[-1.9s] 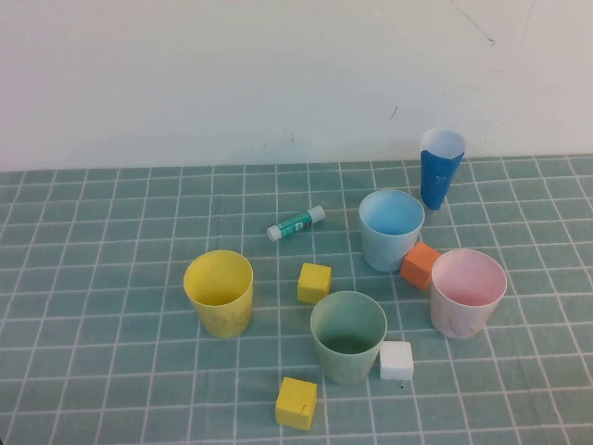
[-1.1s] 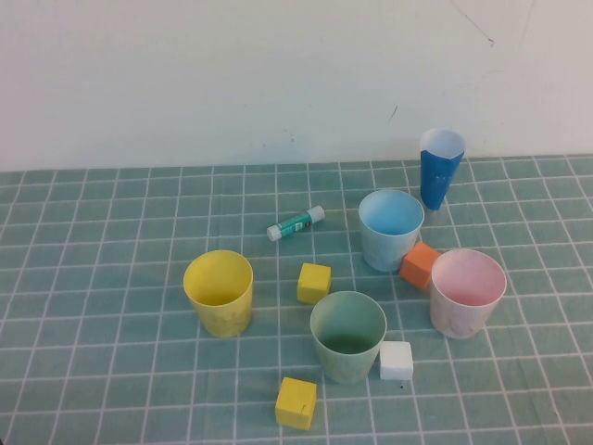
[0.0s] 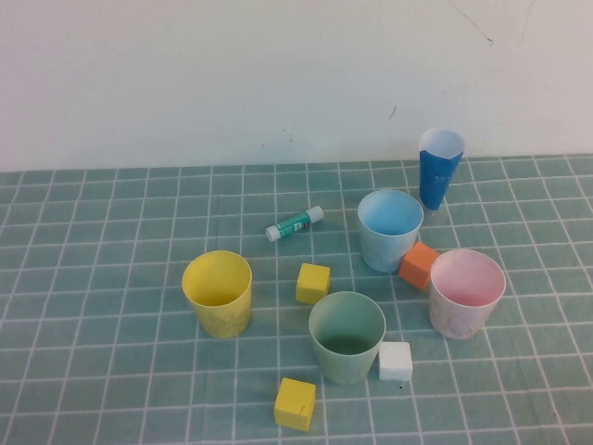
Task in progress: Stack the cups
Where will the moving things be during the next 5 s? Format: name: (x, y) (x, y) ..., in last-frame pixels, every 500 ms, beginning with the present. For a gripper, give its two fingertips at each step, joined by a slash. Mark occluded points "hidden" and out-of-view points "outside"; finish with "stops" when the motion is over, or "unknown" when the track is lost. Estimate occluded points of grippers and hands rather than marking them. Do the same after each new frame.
yellow cup: (220, 293) (220, 293) (220, 293) (220, 293) (220, 293) (220, 293) (220, 293) (220, 293) (213, 273) (286, 271) (329, 301)
robot's left gripper: outside outside outside/(43, 274) (52, 228)/(103, 221) (139, 246)/(180, 248) (120, 257)/(157, 256) (136, 260)/(170, 258) (149, 278)/(176, 277) (149, 245)/(150, 245) (217, 233)/(218, 233) (294, 268)/(295, 268)

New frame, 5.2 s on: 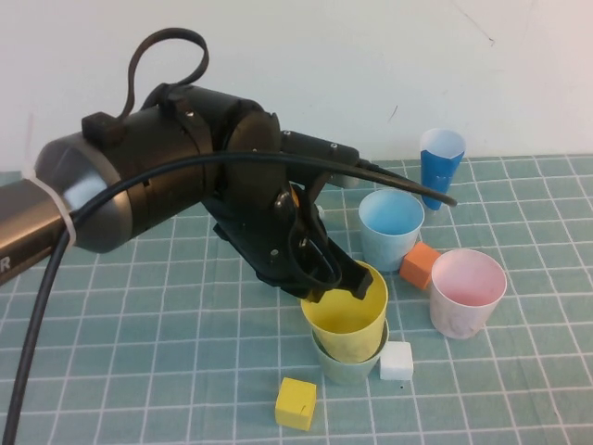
yellow cup: (346, 312) (344, 305) (347, 321) stops
robot's left gripper: (284, 264)/(285, 264) (282, 255)/(282, 255) (265, 260)/(299, 270) (199, 166)/(203, 168) (100, 241)/(101, 241) (10, 368)/(10, 368) outside outside outside outside outside
robot's right gripper: outside outside outside outside outside outside outside outside (519, 94)/(519, 94) (428, 183)/(436, 179) (407, 208)/(432, 198)

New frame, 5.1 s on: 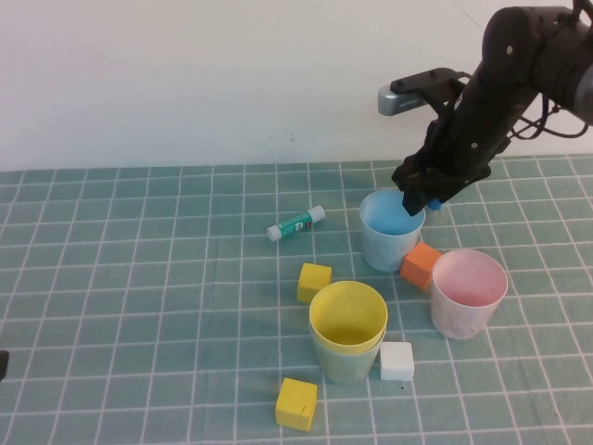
light blue cup: (390, 230) (387, 228) (391, 218) (440, 186) (521, 218) (486, 249) (481, 260) (477, 270) (473, 279) (475, 275) (471, 246)
pink cup: (466, 293) (466, 293) (466, 293) (466, 293) (466, 293) (466, 293) (468, 292) (469, 292) (470, 291) (472, 285) (466, 256)
robot's right gripper: (409, 209)/(435, 198) (405, 215)/(426, 207) (402, 212)/(404, 211) (458, 132)/(459, 131) (544, 213)/(546, 212) (504, 225)/(506, 224) (495, 229)/(505, 223) (533, 227)/(561, 211) (491, 255)/(525, 241) (481, 297)/(497, 291) (502, 229)/(505, 227)

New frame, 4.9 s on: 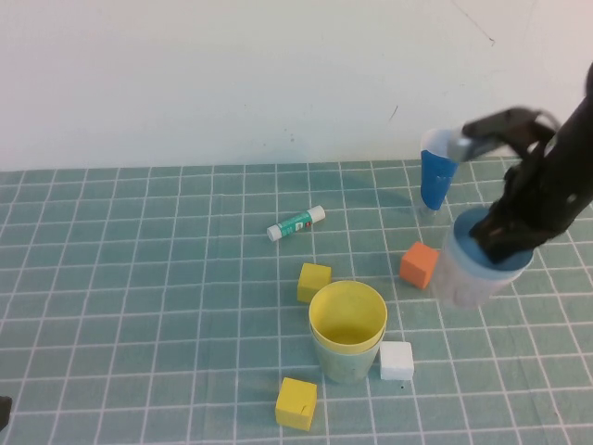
light blue cup: (484, 253) (422, 220) (361, 271) (353, 289) (347, 304) stops
pink cup: (479, 262) (414, 232) (358, 282) (351, 300) (346, 314) stops
robot's left gripper: outside outside outside outside outside (30, 397)/(30, 397) (52, 422)/(53, 422) stops
robot's right gripper: (491, 257)/(494, 255) (427, 214)/(430, 211) (369, 264)/(372, 261) (374, 237)/(390, 220) (403, 195)/(406, 190) (559, 289)/(559, 289) outside outside outside outside outside

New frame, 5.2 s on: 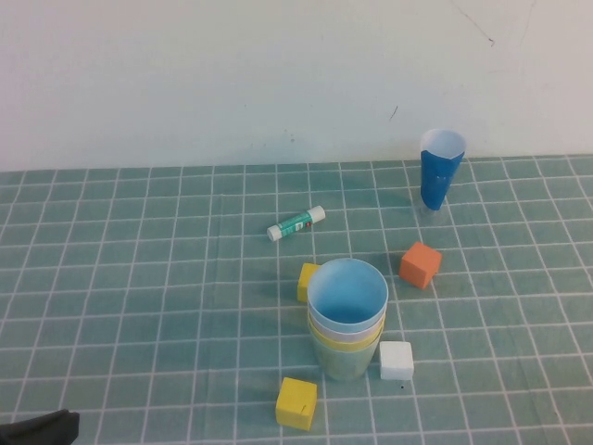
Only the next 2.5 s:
robot's left gripper: (52, 422)/(52, 422) (52, 422)/(52, 422) (38, 435)/(38, 435) outside outside outside

